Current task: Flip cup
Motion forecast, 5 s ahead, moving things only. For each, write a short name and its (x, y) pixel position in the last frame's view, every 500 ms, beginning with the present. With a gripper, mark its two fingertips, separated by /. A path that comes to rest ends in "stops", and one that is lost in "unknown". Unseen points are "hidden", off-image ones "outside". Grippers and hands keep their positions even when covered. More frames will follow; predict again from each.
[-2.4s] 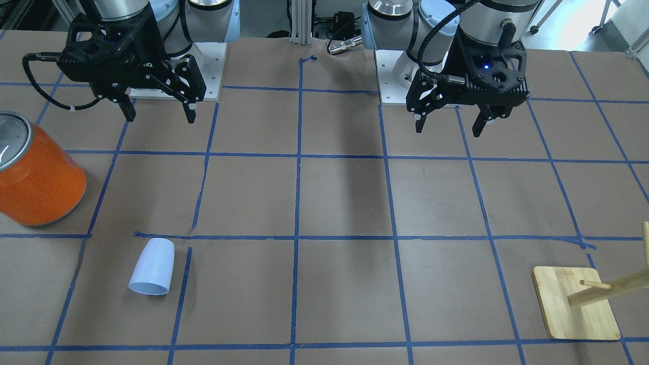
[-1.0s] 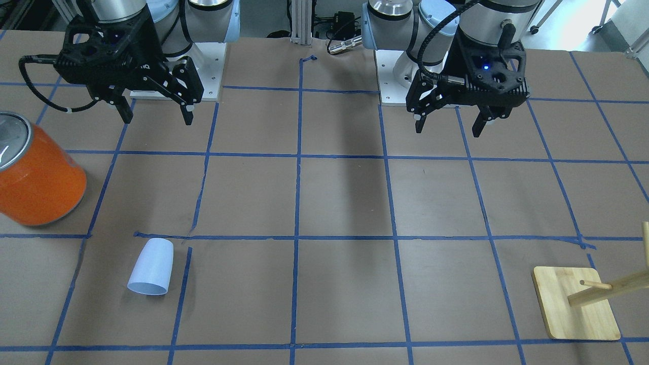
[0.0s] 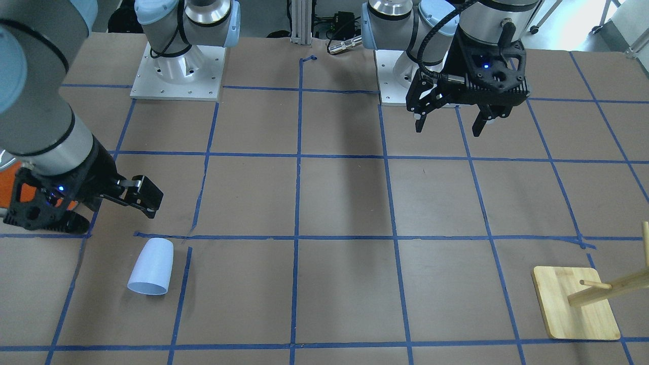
light blue cup: (152, 268) (153, 268) (153, 268) (154, 268) (194, 266) (236, 264) (272, 259) (303, 249) (317, 246) stops
robot's right gripper: (152, 221)/(103, 214) (164, 251)/(120, 246) (170, 266)/(129, 262) (174, 269)/(137, 266) (175, 268)/(140, 267) (228, 253)/(194, 269) (282, 237)/(262, 265) (314, 234)/(308, 262) (319, 230)/(319, 257) (316, 235)/(316, 262) (317, 228)/(316, 260)

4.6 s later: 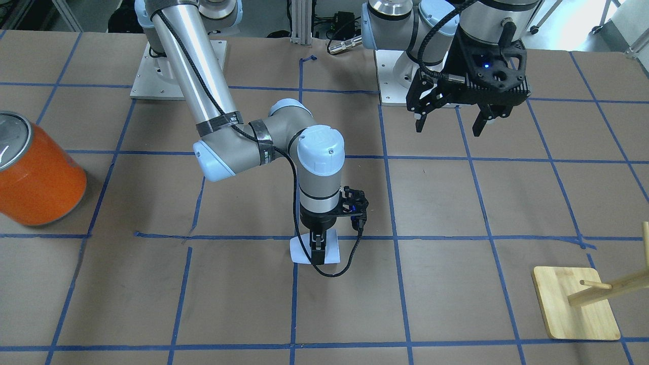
robot's left gripper: (472, 134)/(420, 130) (472, 134)/(420, 130) (472, 130)/(421, 126) (462, 148)/(413, 140) (413, 198)/(373, 189) (370, 222)/(339, 214) (359, 244)/(332, 238) (348, 248)/(322, 243) (337, 245)/(313, 243) (332, 250)/(308, 249) (323, 254)/(311, 255)
robot's right gripper: (316, 235)/(316, 262) (317, 226)/(316, 259) (300, 185)/(291, 218) (261, 124)/(235, 153) (215, 111)/(170, 132) (176, 92)/(116, 99) (189, 97)/(134, 94) (192, 105)/(137, 100) (189, 129)/(133, 125) stops

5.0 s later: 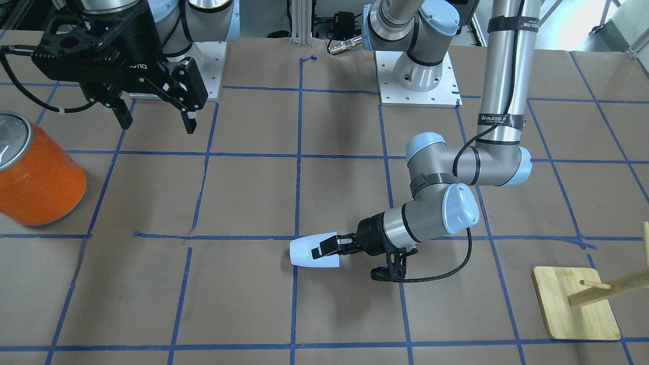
light blue cup: (315, 250) (321, 256) (334, 263) (372, 269) (428, 277) (470, 288) (473, 302) (470, 302) (468, 297) stops
robot's left gripper: (323, 254)/(310, 255) (318, 257)/(315, 257) (328, 267)/(326, 268) (367, 270)/(364, 271) (421, 270)/(418, 270) (458, 287)/(455, 286) (459, 305)/(455, 304) (453, 301)/(449, 301) (459, 300)/(441, 297) (477, 288)/(433, 281) (482, 225)/(434, 224)
robot's right gripper: (189, 128)/(130, 124) (191, 127)/(133, 123) (190, 126)/(132, 121) (192, 114)/(135, 111) stops

